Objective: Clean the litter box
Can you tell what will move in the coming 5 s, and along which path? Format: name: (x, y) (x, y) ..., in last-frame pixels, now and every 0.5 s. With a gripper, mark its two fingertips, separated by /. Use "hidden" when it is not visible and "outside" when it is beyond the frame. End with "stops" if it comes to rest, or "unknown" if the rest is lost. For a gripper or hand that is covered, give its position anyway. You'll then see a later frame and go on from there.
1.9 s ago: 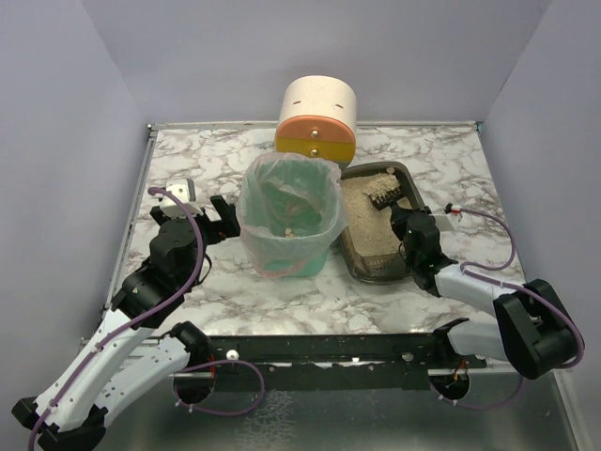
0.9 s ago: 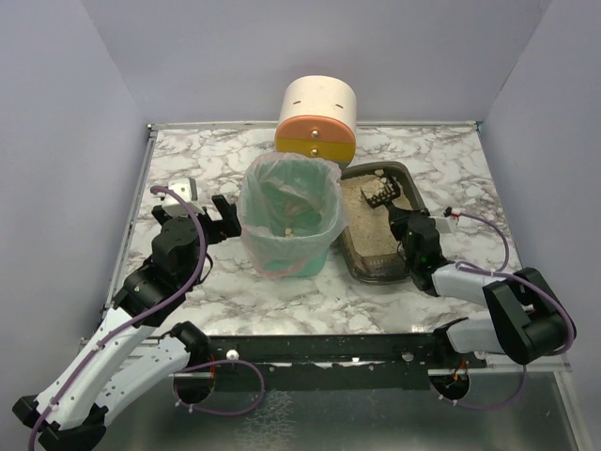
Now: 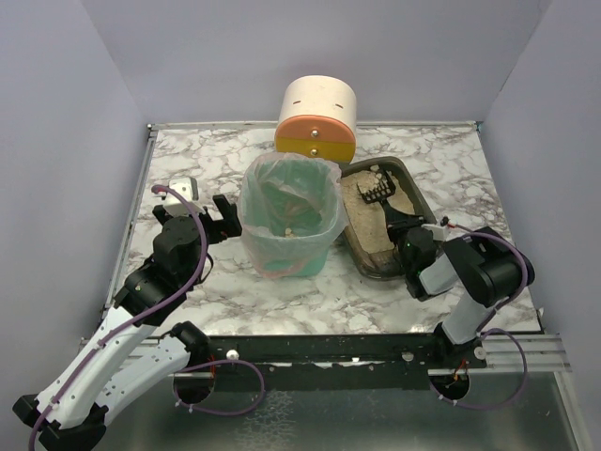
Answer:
black slotted litter scoop: (380, 192) (380, 192) (380, 192) (379, 192) (378, 189) (379, 186) (382, 189) (389, 187) (402, 184) (397, 195) (394, 197)
beige litter clumps: (372, 178) (372, 178) (372, 178) (371, 178) (370, 175) (372, 172) (373, 174) (378, 172) (389, 173) (387, 185) (387, 189)
robot's right gripper: (386, 207)/(387, 210) (388, 208)/(389, 210) (387, 208)/(388, 210) (387, 207)/(388, 210) (386, 202)/(386, 205) (388, 202)/(389, 205) (390, 207)/(391, 210) (396, 214)/(397, 216) (414, 211)/(414, 212) (411, 221)/(411, 223) (409, 224)/(409, 226)

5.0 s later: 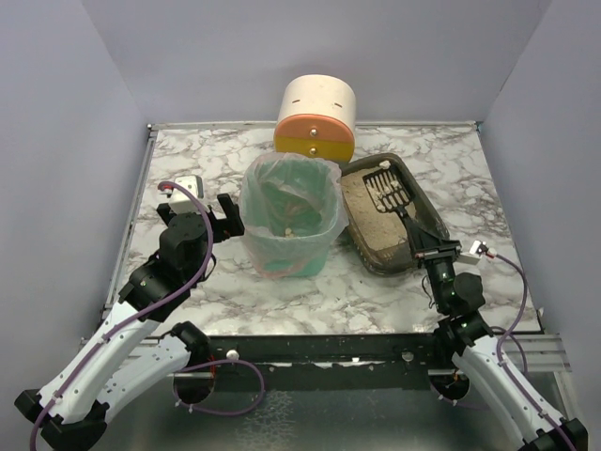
black slotted litter scoop: (393, 197) (394, 195) (395, 193) (371, 167) (338, 174) (304, 206) (310, 184) (292, 194) (287, 196) (294, 196) (307, 196)
beige litter clumps: (387, 189) (389, 186) (391, 183) (358, 164) (316, 181) (287, 230) (288, 235) stops
robot's left gripper: (197, 210)/(236, 205) (197, 210)/(236, 205) (197, 210)/(236, 205) (194, 210)/(232, 204) (189, 209)/(227, 202) (213, 194)/(251, 194) (242, 200)/(276, 207) (253, 202)/(285, 211) (250, 201)/(284, 206) (245, 194)/(279, 199) (243, 192)/(278, 192)
robot's right gripper: (408, 223)/(408, 225) (408, 221)/(407, 223) (410, 218)/(409, 219) (399, 186)/(400, 187) (366, 180)/(369, 180) (326, 202)/(331, 200) (328, 186)/(333, 184) (297, 212)/(301, 207) (311, 204)/(316, 199) (319, 209)/(323, 204) (332, 207)/(337, 203)

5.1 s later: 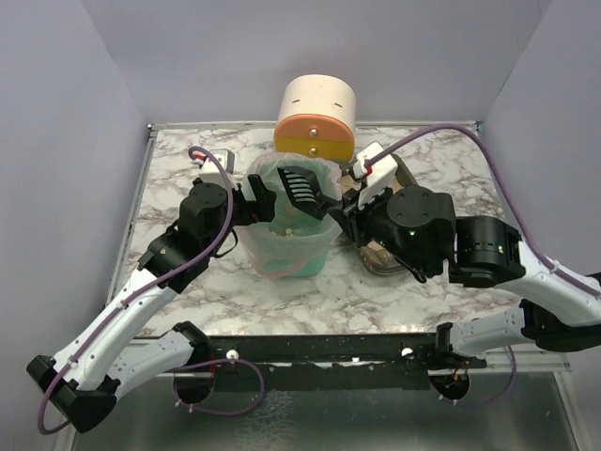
black slotted litter scoop: (309, 195) (312, 199) (310, 205) (308, 203) (328, 197) (369, 179) (390, 168) (398, 186) (403, 213) (385, 215) (374, 211)
robot's left gripper: (239, 194)/(274, 193) (236, 198)/(271, 198) (250, 197)/(284, 196) (243, 203)/(277, 201) (245, 189)/(280, 188) (235, 177)/(273, 179) (207, 186)/(247, 187) (205, 198)/(244, 198) (207, 195)/(247, 195) (211, 203)/(250, 203) (219, 204)/(257, 206)
robot's right gripper: (332, 207)/(338, 203) (332, 210)/(337, 207) (332, 214)/(337, 210) (331, 213)/(336, 209) (346, 208)/(352, 205) (385, 196)/(391, 195) (391, 177)/(397, 176) (402, 183)/(407, 184) (410, 215)/(414, 218) (391, 218)/(394, 221) (384, 214)/(385, 217)

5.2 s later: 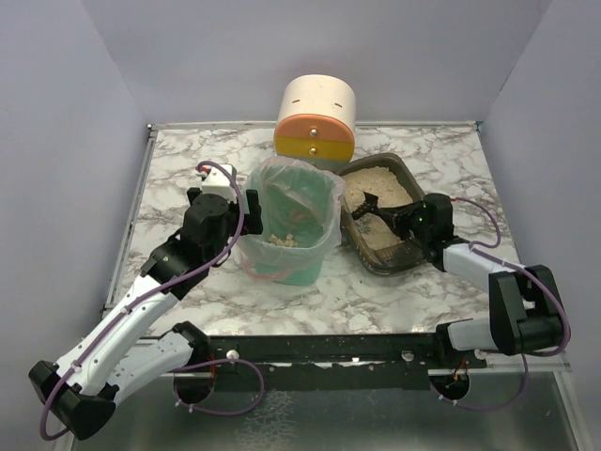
black slotted litter scoop: (372, 209) (368, 202) (364, 197) (363, 194) (365, 194) (373, 196) (387, 196) (389, 194) stops
robot's right gripper: (382, 211)/(382, 215) (374, 205)/(375, 209) (371, 202)/(372, 206) (370, 198)/(370, 201) (373, 203)/(373, 206) (389, 209)/(389, 212) (405, 212)/(404, 215) (412, 212)/(411, 214) (411, 212)/(410, 214) (413, 206)/(412, 209) (411, 205)/(410, 208)

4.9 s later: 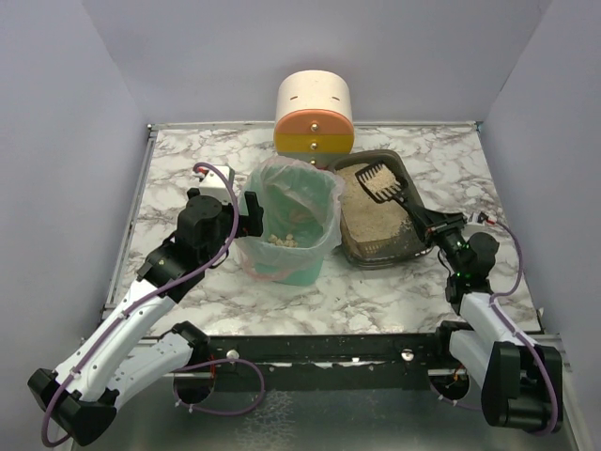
black slotted litter scoop: (390, 190) (389, 186) (390, 185) (390, 177) (390, 151) (374, 154) (342, 168) (307, 183) (329, 171) (377, 170) (372, 187)
robot's right gripper: (412, 206)/(411, 209) (411, 202)/(410, 205) (411, 203)/(410, 206) (416, 193)/(415, 196) (421, 166)/(421, 168) (404, 169)/(406, 169) (390, 163)/(393, 161) (313, 197)/(317, 193) (354, 172)/(360, 169) (383, 191)/(389, 190) (376, 191)/(381, 191)

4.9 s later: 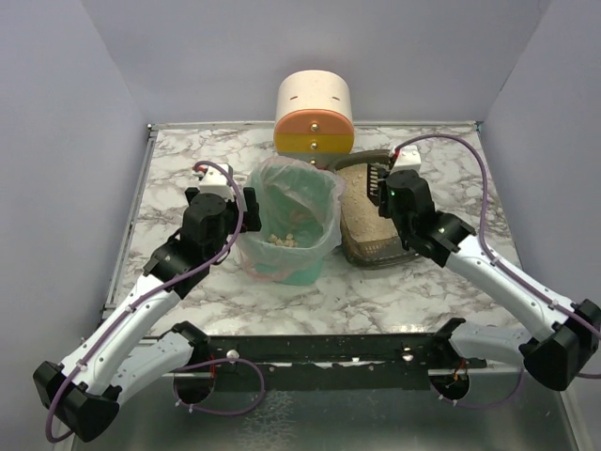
black slotted litter scoop: (378, 186) (352, 188) (355, 179) (371, 178) (381, 179) (373, 192) (363, 197) (362, 194) (365, 193) (378, 192) (388, 191)
robot's right gripper: (382, 192)/(387, 192) (358, 188)/(362, 188) (353, 181)/(357, 181) (372, 177)/(376, 178) (390, 176)/(394, 178) (386, 195)/(389, 198) (370, 197)/(373, 200) (370, 204)/(371, 208) (377, 205)/(378, 208) (396, 208)/(396, 211) (407, 210)/(407, 213)

